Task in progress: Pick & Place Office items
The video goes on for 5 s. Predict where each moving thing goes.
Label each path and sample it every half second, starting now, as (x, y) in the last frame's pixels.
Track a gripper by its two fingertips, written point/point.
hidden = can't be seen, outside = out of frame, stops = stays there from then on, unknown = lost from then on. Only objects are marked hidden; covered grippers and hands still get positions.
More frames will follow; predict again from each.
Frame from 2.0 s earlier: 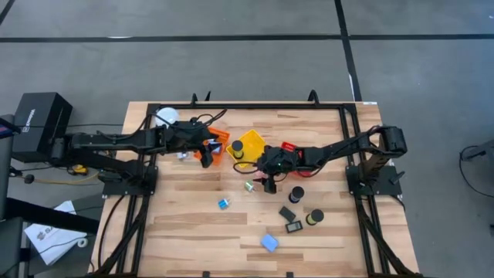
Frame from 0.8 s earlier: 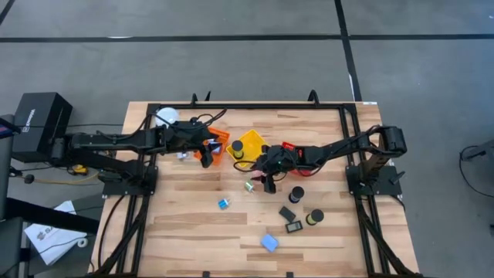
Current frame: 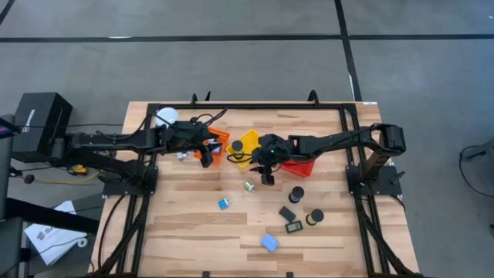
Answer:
robot's right gripper: (250, 170)/(249, 164) (252, 178)/(251, 164) stops

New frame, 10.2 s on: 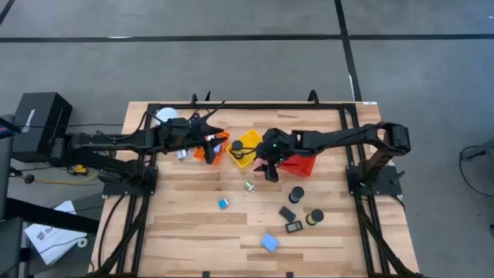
pink bottle: (260, 165) (258, 154) (256, 143) (255, 139) (250, 141) stops
robot's right gripper: (254, 170)/(254, 161) (251, 154)/(251, 145) (249, 145)/(249, 136) (250, 142)/(251, 134) (243, 144)/(244, 135) (245, 141)/(246, 131) (272, 157)/(271, 146) (288, 202)/(284, 191) (287, 216)/(284, 203) (288, 225)/(284, 213) (286, 222)/(290, 212)

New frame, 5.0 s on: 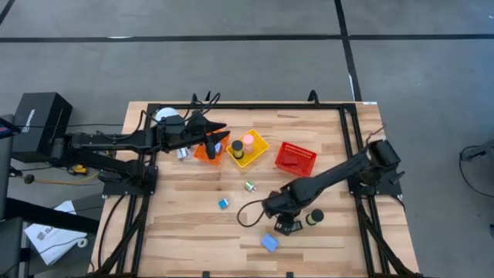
robot's right gripper: (286, 222)/(290, 212) (291, 220)/(297, 211) (295, 211)/(300, 203) (280, 213)/(283, 204) (274, 214)/(275, 204) (277, 213)/(280, 204) (284, 211)/(287, 202) (288, 215)/(292, 204) (285, 218)/(289, 207) stops

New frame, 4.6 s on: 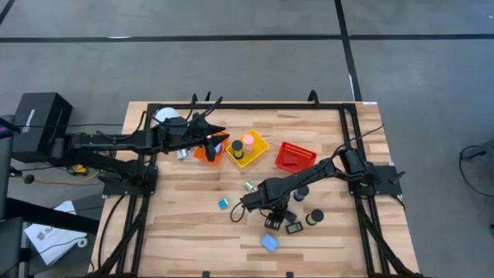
black rectangular block: (289, 215) (289, 215) (289, 215) (289, 213) (285, 200) (287, 171) (294, 158) hidden hidden hidden hidden
robot's left gripper: (225, 129)/(228, 135) (225, 129)/(228, 135) (225, 129)/(228, 135) (225, 129)/(228, 136) (225, 129)/(228, 136) (225, 129)/(228, 136) (225, 129)/(228, 136) (225, 129)/(228, 136) (225, 129)/(228, 136) (225, 130)/(228, 136) (228, 141)/(230, 148)
robot's right gripper: (280, 218)/(283, 207) (283, 219)/(287, 208) (286, 220)/(290, 209) (286, 216)/(288, 208) (282, 204)/(283, 196) (285, 175)/(286, 167) (292, 160)/(294, 152) (297, 162)/(300, 155) (297, 162)/(301, 153) (292, 163)/(294, 155) (275, 171)/(276, 162)

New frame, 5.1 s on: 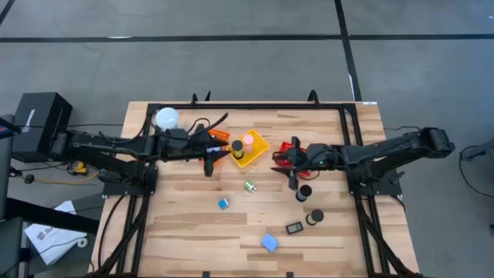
blue and white charger: (223, 204) (223, 204) (223, 204) (223, 204) hidden hidden (223, 204) (224, 197) (225, 185) (219, 166) (207, 149)
robot's left gripper: (228, 143)/(230, 150) (229, 155)/(230, 162) (234, 169)/(235, 177) (235, 187)/(237, 193) (236, 194)/(237, 199) (230, 194)/(232, 200) (223, 198)/(227, 208) (223, 198)/(226, 206) (225, 194)/(228, 200) (222, 158)/(226, 164) (205, 146)/(209, 151)
robot's right gripper: (271, 168)/(272, 160) (259, 176)/(259, 167) (253, 186)/(251, 178) (259, 180)/(257, 172) (258, 174)/(257, 166) stops

